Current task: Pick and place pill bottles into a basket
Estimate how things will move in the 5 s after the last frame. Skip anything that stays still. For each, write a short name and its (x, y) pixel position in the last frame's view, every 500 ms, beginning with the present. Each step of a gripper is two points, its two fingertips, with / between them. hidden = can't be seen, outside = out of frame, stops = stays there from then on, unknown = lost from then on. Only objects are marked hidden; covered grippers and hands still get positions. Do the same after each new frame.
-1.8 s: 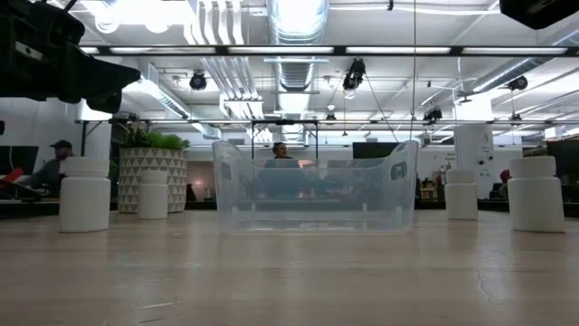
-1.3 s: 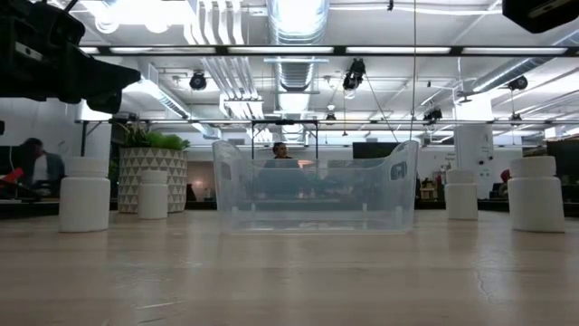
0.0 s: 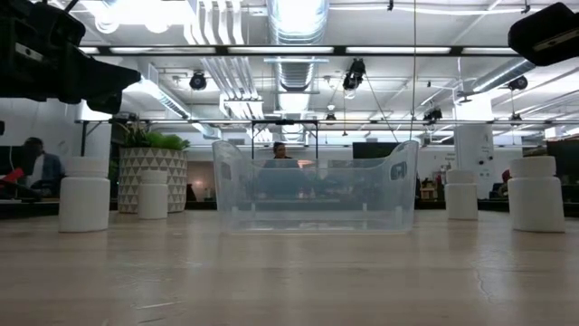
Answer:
robot's right gripper: outside outside outside outside outside outside outside outside outside outside (542, 22)/(500, 40)

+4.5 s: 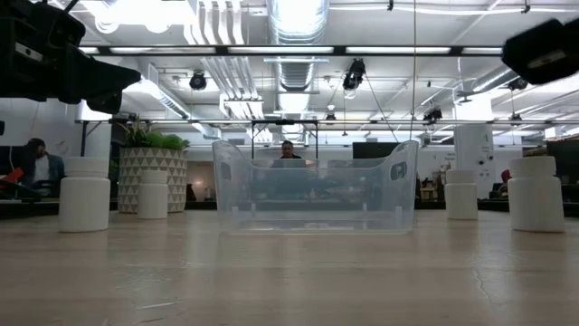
white pill bottle: hidden (524, 56) (445, 87) (366, 119) (360, 157) (365, 178) (373, 188) stops
robot's right gripper: outside (542, 22)/(500, 40) (418, 52)/(399, 59) (375, 99)/(359, 102) (363, 145)/(348, 145) (372, 160)/(357, 160) (378, 168)/(360, 167) (378, 169)/(358, 167) (376, 169)/(356, 166) (378, 168)/(359, 165) (375, 129)/(355, 130)

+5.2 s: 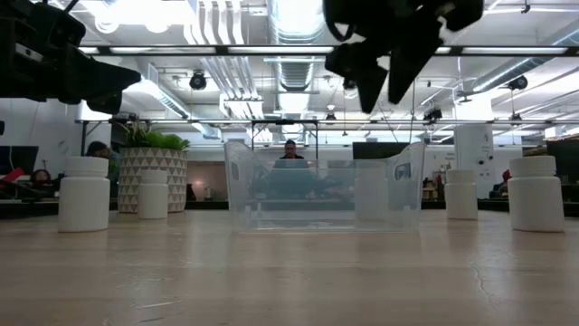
white pill bottle: (536, 195) (536, 195) (536, 195) (536, 195) (536, 195) (536, 195) (536, 195) (535, 195) (534, 195) (525, 166) (465, 113)
robot's right gripper: (393, 103)/(370, 111) (486, 44)/(449, 62) (535, 91)/(494, 103) (548, 129)/(507, 136) (549, 135)/(508, 141) (545, 137)/(501, 143) (558, 147)/(502, 152) (555, 163)/(503, 166) (544, 167)/(510, 169) (530, 137)/(503, 140) (468, 60)/(448, 69)

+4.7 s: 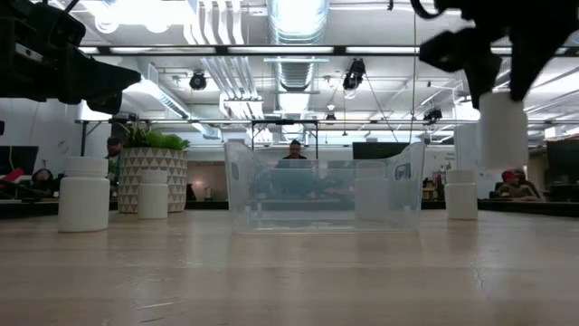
white pill bottle: (503, 130) (440, 101) (400, 111) (386, 141) (385, 160) (388, 173) (391, 184) (390, 190) stops
robot's right gripper: (509, 101)/(483, 108) (442, 56)/(424, 64) (398, 80)/(381, 85) (385, 112)/(368, 115) (396, 145)/(378, 146) (398, 156)/(379, 156) (400, 156)/(376, 156) (401, 156)/(375, 156) (404, 141)/(378, 142) (417, 125)/(392, 128) (432, 109)/(408, 113)

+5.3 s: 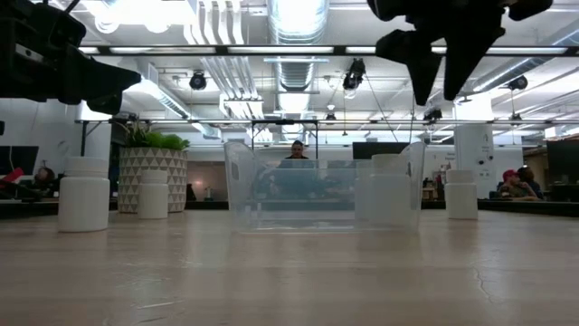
white pill bottle: (461, 195) (461, 195) (461, 195) (461, 195) (461, 195) (461, 195) (461, 195) (462, 195) (449, 178) (410, 143) (367, 120)
robot's right gripper: (447, 100)/(423, 105) (477, 130)/(454, 128) (474, 137)/(453, 134) (475, 147)/(447, 143) (464, 147)/(440, 149) (472, 170)/(448, 170) (467, 175)/(446, 174) (457, 180)/(445, 179) (455, 169)/(444, 168) (411, 110)/(402, 112) (371, 98)/(360, 101)

